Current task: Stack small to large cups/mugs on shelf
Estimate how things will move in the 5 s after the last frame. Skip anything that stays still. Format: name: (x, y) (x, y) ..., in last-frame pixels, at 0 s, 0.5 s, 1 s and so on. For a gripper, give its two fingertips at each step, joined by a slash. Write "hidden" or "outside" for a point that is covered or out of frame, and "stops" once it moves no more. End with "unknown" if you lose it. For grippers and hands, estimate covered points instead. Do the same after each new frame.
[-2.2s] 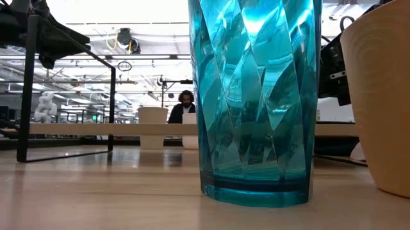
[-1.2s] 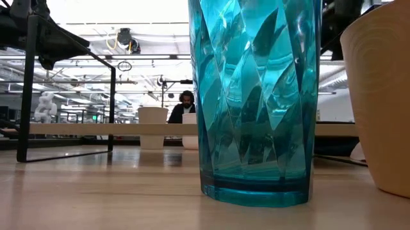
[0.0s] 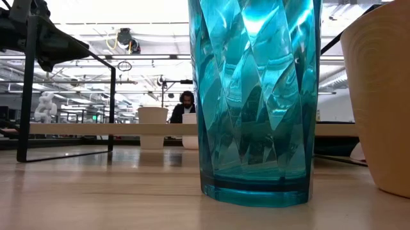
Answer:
clear glass mug: hidden hidden hidden hidden hidden (168, 58) (165, 31) (163, 4) (167, 8) (166, 19) (162, 15)
robot's left gripper: (90, 53)/(89, 47) (89, 57)/(87, 51) (88, 58)/(85, 51) (87, 61)/(84, 53) (87, 62)/(84, 55) (86, 67)/(83, 60) (88, 39)/(83, 29) outside outside outside outside
robot's right gripper: outside (237, 5)/(238, 5) (230, 20)/(231, 20) (226, 39)/(227, 39) (202, 46)/(203, 46) (182, 41)/(183, 41) outside outside outside outside outside

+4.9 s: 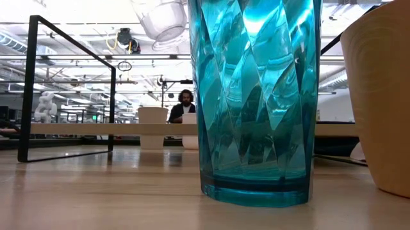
clear glass mug: (162, 15) (161, 15) (162, 17) (164, 20) (162, 21) (161, 31) (151, 59) (142, 72) (140, 88) (138, 89) (138, 95)
robot's left gripper: outside (155, 12)/outside (165, 22)/(160, 8) (167, 17)/(167, 17) (166, 17)/(166, 17) (166, 30)/(166, 30) (156, 56)/(156, 56) (149, 72)/(149, 72) (149, 85)/(149, 85) (150, 85)/(150, 85) (151, 96)/(151, 96)

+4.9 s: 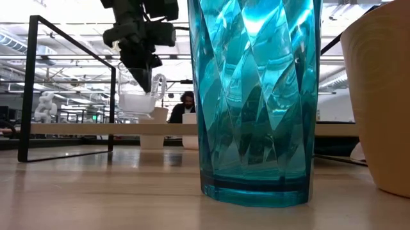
clear glass mug: (138, 93) (137, 100) (136, 103) stops
robot's left gripper: (151, 93)/(151, 93) (149, 100)/(149, 100) (149, 100)/(149, 100) (149, 99)/(148, 98) (150, 100)/(147, 97) (148, 93)/(144, 89) (151, 33)/(147, 25) outside (95, 2)/outside outside (107, 18)/(100, 9)

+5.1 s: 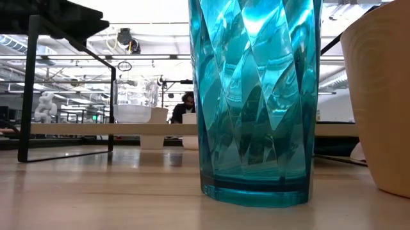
robot's left gripper: (108, 21)/(102, 12) (110, 23)/(106, 14) (110, 18)/(105, 10) (110, 19)/(105, 10) (110, 19)/(105, 10) (111, 26)/(106, 17) (110, 30)/(106, 21) (110, 32)/(105, 24) (110, 37)/(105, 29) stops
robot's right gripper: outside outside outside outside outside (214, 18)/(216, 21) (200, 67)/(201, 70) (196, 90)/(198, 92) (201, 93)/(202, 95) (210, 101)/(213, 102) (211, 116)/(213, 115)

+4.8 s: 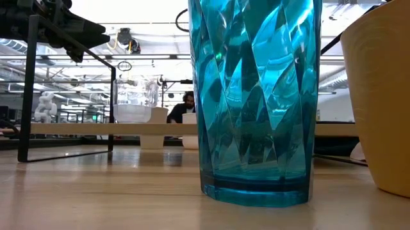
robot's left gripper: (110, 38)/(105, 29) (110, 39)/(105, 30) (110, 39)/(105, 30) (110, 40)/(105, 32) (110, 41)/(105, 33) (110, 41)/(105, 33) (110, 42)/(105, 34) (109, 42)/(104, 33) (109, 46)/(104, 38) stops
robot's right gripper: (211, 107)/(214, 108) (211, 117)/(214, 117) (213, 124)/(217, 124) (213, 120)/(216, 120) (202, 113)/(208, 113) (203, 117)/(209, 118) (204, 123)/(211, 124) (197, 122)/(205, 123) (192, 131)/(199, 133) (193, 131)/(198, 132) (196, 132)/(197, 132)

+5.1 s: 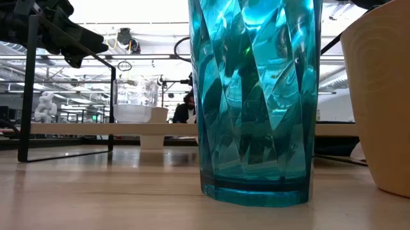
white cup: (198, 125) (199, 113) (198, 50) (196, 58) (194, 66) (193, 76) (192, 87) (191, 97) (190, 100) stops
robot's right gripper: (197, 133)/(197, 133) (193, 114)/(193, 114) (186, 43)/(186, 44) (185, 53)/(185, 53) (181, 49)/(181, 49) (173, 71)/(173, 71) (173, 79)/(173, 79) (177, 88)/(177, 88) (175, 90)/(176, 91) (175, 90)/(178, 96) (172, 82)/(177, 94)

